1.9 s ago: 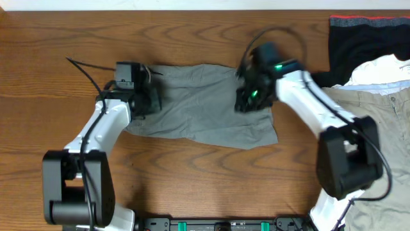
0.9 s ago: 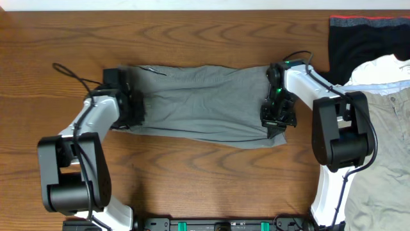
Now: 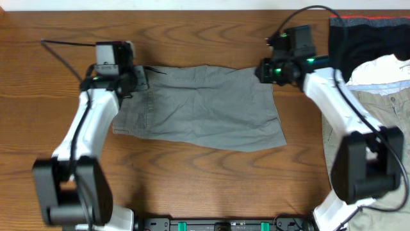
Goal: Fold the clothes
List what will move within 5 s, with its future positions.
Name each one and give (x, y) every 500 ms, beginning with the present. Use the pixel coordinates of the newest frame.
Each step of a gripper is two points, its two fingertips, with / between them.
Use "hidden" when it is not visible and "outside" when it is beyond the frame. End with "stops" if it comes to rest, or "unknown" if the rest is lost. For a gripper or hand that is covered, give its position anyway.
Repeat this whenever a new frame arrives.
grey shorts: (201, 105) (201, 105) (214, 104) (219, 103) (219, 103) (224, 105) (232, 108) (232, 108) (231, 117) stops
robot's left gripper: (135, 77)/(144, 76) (137, 82)/(145, 81) (123, 89)/(133, 85) (131, 102)/(148, 92) (138, 102)/(153, 92) (126, 110)/(139, 97) (126, 110)/(140, 97) (135, 107)/(151, 95) (139, 107)/(156, 96) (147, 120)/(165, 109) (164, 123)/(179, 115)
robot's right gripper: (253, 72)/(258, 72) (248, 82)/(250, 82) (267, 81)/(273, 82) (263, 84)/(274, 84) (228, 101)/(234, 99) (238, 132)/(243, 130) (236, 121)/(241, 119) (208, 99)/(212, 98) (207, 133)/(209, 134) stops

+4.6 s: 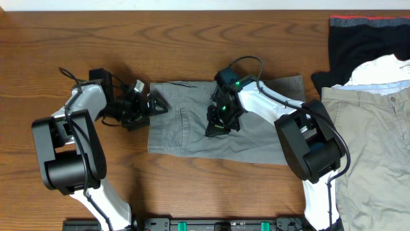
grey shorts: (231, 120) (231, 120) (229, 121) (191, 126) (179, 128) (178, 128) (192, 134) (206, 140) (209, 144) (210, 148) (212, 151)
robot's left gripper: (151, 122)/(167, 111) (170, 124)/(181, 119) (164, 134)/(167, 131) (126, 109)/(131, 108) (137, 86)/(143, 86) (176, 103)/(181, 104) (202, 111)/(207, 112) (214, 122)/(219, 124) (206, 126)/(211, 127) (232, 151)/(237, 154) (228, 151)/(249, 166)
robot's right gripper: (206, 135)/(209, 135) (206, 135)/(209, 135) (206, 136)/(208, 137) (214, 101)/(217, 101) (240, 89)/(243, 89) (244, 88)/(247, 88) (278, 81)/(282, 82) (283, 94)/(283, 94) (254, 122)/(254, 122) (249, 122)/(249, 122) (249, 122)/(249, 122)

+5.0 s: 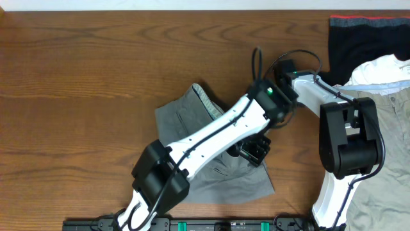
grey shorts: (212, 151) (213, 151) (216, 152) (218, 153) stops
robot's left gripper: (228, 151)/(249, 166) (206, 133)/(227, 142) (241, 166)/(242, 167) (229, 177)/(249, 188) (225, 129)/(248, 138) (230, 161)/(232, 162) (229, 173)/(239, 179) (197, 126)/(227, 133) (217, 102)/(233, 108) (184, 91)/(211, 97) (161, 94)/(190, 97)
robot's right gripper: (249, 122)/(249, 122) (249, 122)/(249, 122) (249, 122)/(249, 122) (249, 122)/(249, 122) (249, 122)/(249, 122) (249, 122)/(249, 122) (248, 122)/(249, 122) (255, 117)/(262, 119) (263, 107)/(268, 107) (241, 116)/(242, 115) (220, 135)/(222, 132)

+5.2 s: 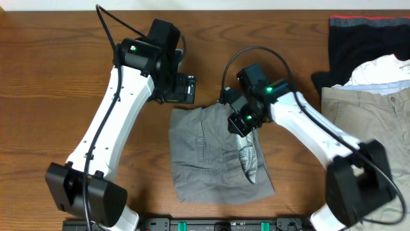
grey shorts: (218, 155) (221, 154) (224, 154) (225, 154) (225, 154) (229, 143) (225, 134) (222, 125) (221, 121) (218, 119) (213, 121)
robot's left gripper: (160, 97)/(191, 99) (160, 123)/(191, 124) (179, 142)/(198, 140) (184, 139)/(204, 137) (181, 111)/(206, 113) (171, 112)/(197, 115) (140, 107)/(167, 103) (109, 108)/(139, 100) (109, 108)/(139, 100) (107, 108)/(139, 100) (93, 109)/(126, 99)
robot's right gripper: (230, 131)/(233, 129) (251, 141)/(252, 140) (234, 140)/(236, 138) (250, 111)/(262, 109) (236, 114)/(247, 109) (249, 91)/(249, 91) (229, 58)/(229, 58) (167, 83)/(169, 81) (224, 84)/(241, 80) (254, 116)/(271, 118) (203, 115)/(203, 115)

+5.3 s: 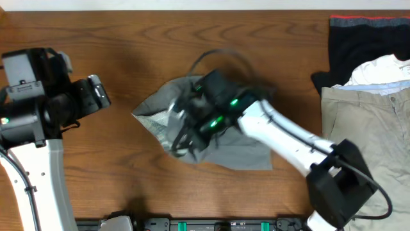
robot's left gripper: (71, 105)/(105, 91) (75, 111)/(109, 96) (132, 123)/(161, 116) (155, 135)/(174, 131) (175, 136)/(186, 134) (163, 141)/(177, 140) (157, 143)/(175, 140) (165, 158)/(181, 155) (181, 157)/(182, 156) (168, 151)/(177, 151) (164, 152)/(176, 150)
robot's right gripper: (171, 152)/(171, 152) (166, 168)/(170, 153) (230, 90)/(250, 84) (241, 89)/(262, 86) (247, 90)/(269, 87) (248, 92)/(270, 88) (245, 94)/(262, 93) (247, 99)/(265, 98) (247, 99)/(265, 98) (248, 98)/(268, 98) (249, 100)/(269, 99)

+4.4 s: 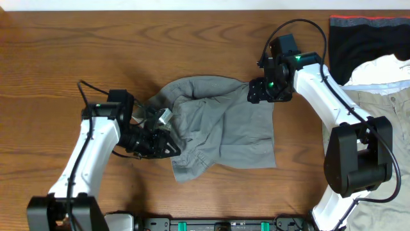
robot's left gripper: (174, 153)/(180, 153) (162, 151)/(175, 150) (170, 157)/(181, 156) (180, 160)/(188, 158) (181, 155)/(189, 153) (176, 153)/(186, 152) (183, 157)/(192, 155) (183, 154)/(192, 153) (183, 150)/(191, 150) (189, 152)/(194, 152) (183, 150)/(190, 149)

